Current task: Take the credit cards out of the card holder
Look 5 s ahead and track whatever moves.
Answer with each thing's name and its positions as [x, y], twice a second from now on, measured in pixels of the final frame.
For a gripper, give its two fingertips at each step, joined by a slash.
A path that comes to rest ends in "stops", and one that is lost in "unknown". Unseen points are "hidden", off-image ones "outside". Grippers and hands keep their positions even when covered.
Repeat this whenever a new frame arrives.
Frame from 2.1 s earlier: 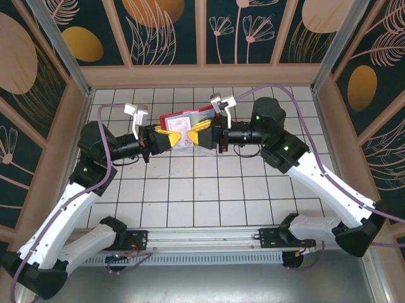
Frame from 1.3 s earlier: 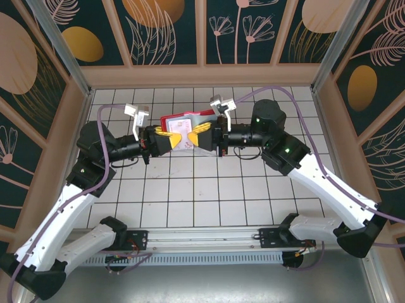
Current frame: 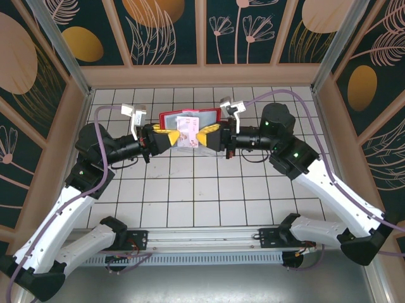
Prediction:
red card holder: [190, 128] [189, 126] [181, 117] [164, 124] [146, 133] [142, 136] [143, 138] [143, 139] [143, 139] [143, 139] [146, 137]
pink patterned card: [187, 132] [193, 129] [204, 124] [201, 128] [195, 129] stops
robot's left gripper: [176, 130]/[177, 132] [176, 128]/[176, 128] [168, 123]/[169, 124] [154, 129]/[156, 129] [136, 135]/[138, 135] [135, 138]/[136, 138] stops
robot's right gripper: [198, 136]/[198, 136] [202, 135]/[202, 135] [211, 129]/[211, 129] [211, 133]/[211, 133] [202, 127]/[202, 127] [199, 126]/[199, 126] [194, 126]/[194, 126] [195, 129]/[195, 129] [196, 134]/[196, 134] [197, 132]/[197, 131] [197, 124]/[198, 121]

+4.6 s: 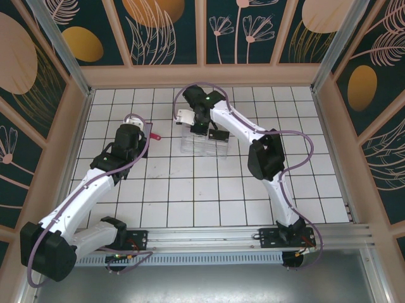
red card holder: [143, 139] [147, 137] [157, 131] [176, 119] [184, 114] [186, 115] [188, 120] stops
robot's left gripper: [136, 140]/[137, 140] [136, 140]/[137, 140] [152, 134]/[153, 134] [168, 121]/[169, 121] [174, 119]/[175, 119] [175, 120]/[176, 120] [177, 124]/[178, 125] [177, 125]/[177, 126] [171, 125]/[173, 129] [173, 123]/[175, 126] [179, 119]/[181, 122]
robot's right gripper: [197, 130]/[197, 129] [197, 124]/[198, 120] [194, 114]/[196, 110] [189, 123]/[195, 117] [182, 129]/[187, 124] [188, 123]/[197, 117] [207, 118]/[215, 111] [205, 123]/[205, 123] [207, 123]/[207, 122] [206, 125]/[206, 124] [204, 126]/[205, 125]

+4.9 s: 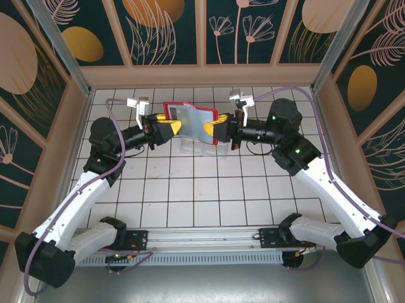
red card holder: [190, 122] [187, 122] [185, 121] [184, 120] [184, 119] [188, 117] [188, 116] [181, 114] [173, 116] [169, 113] [165, 113]
black credit card: [178, 121] [175, 122] [172, 124] [173, 123] [173, 123] [178, 123] [178, 122] [171, 119] [163, 118] [161, 116] hidden
robot's left gripper: [178, 119]/[180, 123] [183, 122]/[183, 123] [177, 121]/[178, 121] [177, 119]/[178, 120] [177, 120]/[180, 121] [174, 123]/[175, 123] [173, 122]/[173, 122] [165, 115]/[165, 115] [161, 121]/[161, 121] [152, 121]/[153, 121] [151, 120]/[151, 120]
robot's right gripper: [205, 126]/[205, 125] [205, 124]/[205, 124] [209, 114]/[216, 111] [184, 112]/[190, 111] [186, 112]/[186, 112] [190, 109]/[191, 109] [197, 109]/[203, 108] [211, 108]/[219, 107] [183, 117]/[193, 115] [177, 106]/[190, 108] [163, 98]/[176, 102]

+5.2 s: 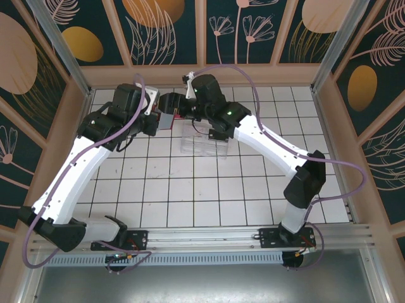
red card holder: [164, 112] [163, 105] [182, 107] [193, 110] [198, 112] [199, 114] [200, 115] [201, 118] [202, 119] stops
black credit card: hidden [155, 109] [173, 112] [184, 115] [189, 117] [191, 119] [192, 121] [193, 124] [193, 125] [195, 128] [200, 128]
robot's left gripper: [151, 120]/[152, 120] [149, 113]/[149, 113] [166, 114]/[166, 114] [176, 115]/[176, 115] [179, 119]/[179, 120] [180, 121]/[180, 121] stops
robot's right gripper: [160, 103]/[174, 107] [192, 116]/[208, 119] [195, 110]/[200, 105] [185, 124]/[187, 121] [198, 117]/[200, 115] [199, 118]/[202, 114] [199, 121]/[201, 117] [200, 128]/[200, 124] [199, 129]/[199, 126] [201, 130]/[201, 129] [205, 131]/[206, 129]

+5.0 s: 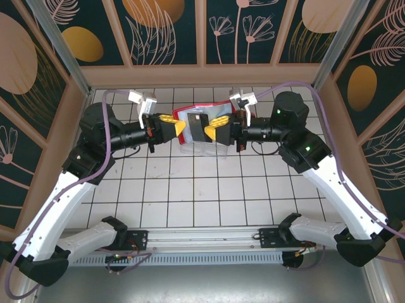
red card holder: [203, 121] [203, 119] [182, 109] [164, 110] [161, 112] [160, 112] [158, 112] [160, 112] [172, 110] [184, 109] [198, 110]
black credit card: [200, 128] [207, 125] [216, 122] [215, 131] [216, 134] [218, 132] [219, 131] [219, 131] [219, 131] [219, 131] hidden
robot's left gripper: [182, 123]/[182, 123] [181, 121]/[181, 121] [166, 113]/[166, 113] [151, 118]/[151, 118] [149, 120]/[149, 121] [147, 121]/[147, 121] [146, 122]/[146, 122] [145, 122]/[145, 122] [150, 121]/[150, 121] [164, 118]/[164, 118] [180, 117]/[180, 117]
robot's right gripper: [205, 130]/[206, 129] [211, 126]/[211, 126] [224, 122]/[224, 122] [221, 130]/[221, 130] [218, 135]/[219, 135] [221, 128]/[221, 128] [221, 130]/[221, 130] [219, 135]/[221, 129] [217, 113]/[222, 105] [223, 108]/[231, 98] [200, 121]/[206, 110]

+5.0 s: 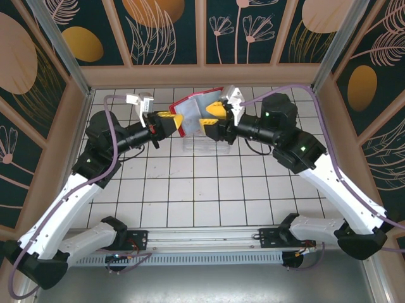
red card holder: [198, 110] [200, 106] [201, 104] [199, 106] [199, 113] [201, 123] [199, 124] [198, 124] [194, 120] [190, 115] [189, 113]
robot's left gripper: [179, 117]/[180, 117] [183, 113]/[183, 113] [183, 112]/[183, 112] [181, 113]/[181, 113] [181, 122]/[181, 122] [182, 125]/[182, 125] [178, 117]/[180, 122] [184, 114]/[187, 121] [186, 119]/[187, 122] [183, 116]/[184, 117] [184, 111]/[185, 111]
robot's right gripper: [200, 121]/[207, 110] [190, 120]/[202, 104] [190, 114]/[200, 103] [194, 110]/[203, 100] [223, 110]/[238, 95] [217, 122]/[220, 116] [216, 125]/[217, 124] [214, 127]/[215, 125] [210, 122]/[210, 121] [213, 109]/[221, 101] [194, 114]/[202, 107]

